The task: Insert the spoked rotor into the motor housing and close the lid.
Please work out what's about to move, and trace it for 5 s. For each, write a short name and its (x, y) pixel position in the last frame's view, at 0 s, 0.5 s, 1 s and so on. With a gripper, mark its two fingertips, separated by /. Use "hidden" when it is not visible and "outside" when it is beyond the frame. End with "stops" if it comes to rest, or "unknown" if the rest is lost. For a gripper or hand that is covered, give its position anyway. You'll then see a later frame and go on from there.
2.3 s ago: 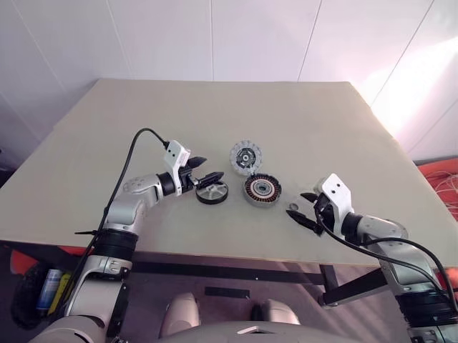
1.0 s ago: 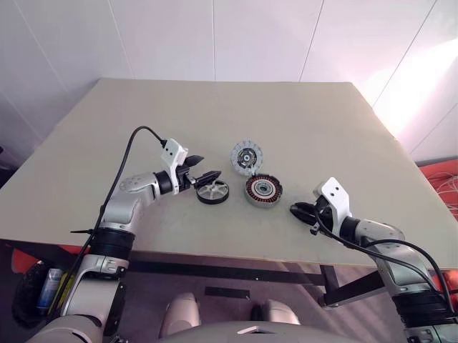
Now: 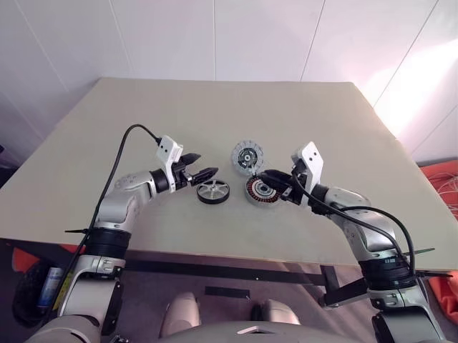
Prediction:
small metal ring: (260, 176) (260, 180) (261, 183) (262, 186) stops
right gripper: (257, 177)/(263, 171) (256, 182)/(262, 177) (257, 185)/(263, 179) (258, 188)/(263, 182) (256, 190)/(266, 178) (259, 178)/(264, 173) (257, 181)/(261, 178) (258, 176)/(262, 173) (259, 173)/(262, 170) (256, 177)/(259, 173) (254, 177)/(258, 174)

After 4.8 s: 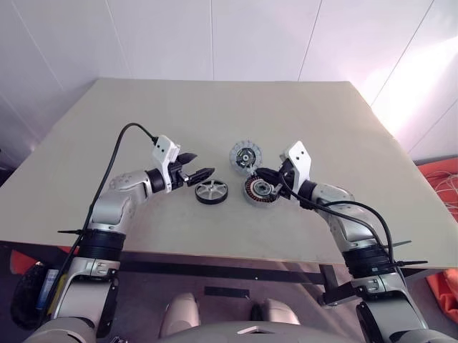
spoked rotor: (211, 191) (211, 191) (211, 191) (211, 191) (212, 191) (212, 191) (216, 191) (219, 193) (220, 194) (235, 176) (253, 170)
left gripper: (215, 169)/(198, 154) (215, 169)/(198, 154) (203, 175)/(186, 163) (190, 183)/(173, 173) (193, 187)/(183, 186) (207, 187)/(200, 191) (215, 183)/(207, 191) (215, 184)/(209, 191) (213, 185)/(209, 190) (227, 167)/(222, 174) (245, 161)/(240, 169)
right gripper: (255, 171)/(258, 168) (253, 186)/(257, 183) (265, 175)/(269, 172) (277, 161)/(281, 159) (278, 160)/(282, 157) (278, 158)/(282, 156) (278, 158)/(282, 156) (278, 159)/(282, 157) (284, 158)/(288, 155) (302, 169)/(306, 166) (312, 188)/(317, 185)

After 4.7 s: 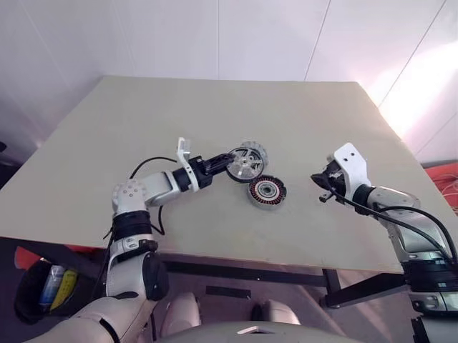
spoked rotor: (245, 164) (259, 175) (269, 182) (274, 187) (275, 189) (273, 190) (271, 190) (270, 191) stops
left gripper: (235, 156)/(231, 164) (251, 164)/(246, 172) (262, 172)/(256, 179) (268, 177)/(261, 184) (271, 175)/(262, 183) (261, 170)/(253, 177) (247, 163)/(241, 169) (232, 157)/(228, 162) (235, 159)/(230, 164) (231, 159)/(226, 162) (228, 158)/(221, 160)
right gripper: (311, 177)/(315, 174) (314, 196)/(318, 192) (311, 194)/(315, 191) (306, 185)/(310, 181) (309, 184)/(313, 180) (295, 182)/(300, 179) (278, 181)/(282, 178) (263, 189)/(266, 186) (264, 173)/(268, 170) (267, 179)/(269, 173) (271, 185)/(270, 175)

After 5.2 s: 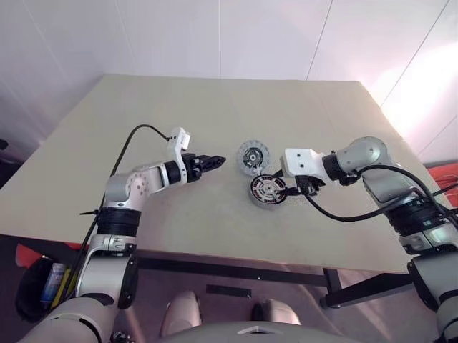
spoked rotor: (268, 189) (267, 187) (266, 186) (266, 186) (266, 185) (264, 184) (255, 179) (251, 173) (243, 172) (240, 169) (233, 169)
motor housing with copper coils: (268, 192) (266, 189) (266, 189) (266, 189) (266, 188) (264, 186) (255, 182) (250, 175) (242, 174) (240, 171) (233, 172)
round grey motor lid: (253, 158) (251, 156) (251, 156) (252, 156) (252, 155) (255, 151) (257, 146) (273, 154) (276, 168) (274, 172) (266, 161)
left gripper: (226, 159)/(218, 159) (226, 160)/(218, 160) (225, 161)/(217, 161) (224, 162)/(216, 162) (225, 164)/(216, 163) (227, 164)/(218, 163) (223, 167)/(214, 166) (215, 170)/(206, 170) (210, 169)/(200, 169) (207, 169)/(196, 169) (205, 168)/(194, 168)
right gripper: (278, 192)/(273, 175) (290, 207)/(274, 176) (292, 212)/(276, 180) (291, 210)/(279, 181) (285, 203)/(277, 180) (280, 198)/(272, 178) (258, 194)/(262, 170) (242, 178)/(257, 163) (230, 175)/(243, 162) (225, 167)/(237, 156) (214, 149)/(225, 140)

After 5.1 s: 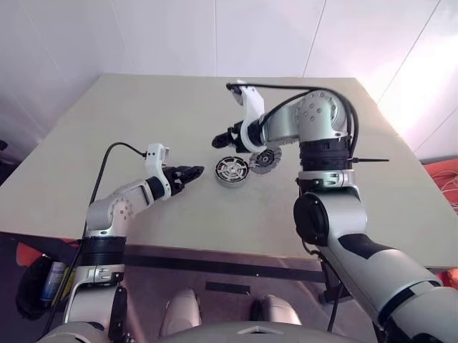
round grey motor lid: (265, 159) (273, 160) (266, 158) (248, 152) (242, 161) (236, 167) (237, 165) (236, 166) (236, 166) (234, 168) (232, 169)
left gripper: (205, 168)/(193, 167) (206, 162)/(194, 161) (211, 158)/(198, 155) (213, 157)/(200, 154) (209, 157)/(196, 155) (206, 157)/(192, 155) (204, 156)/(191, 153) (202, 155)/(189, 152) stops
right gripper: (212, 144)/(223, 136) (295, 119)/(312, 112) (300, 156)/(311, 149) (253, 154)/(260, 150) (238, 165)/(246, 161) (227, 171)/(236, 167) (232, 159)/(240, 155) (229, 156)/(238, 149) (224, 164)/(241, 149) (223, 167)/(239, 152) (222, 170)/(237, 155)

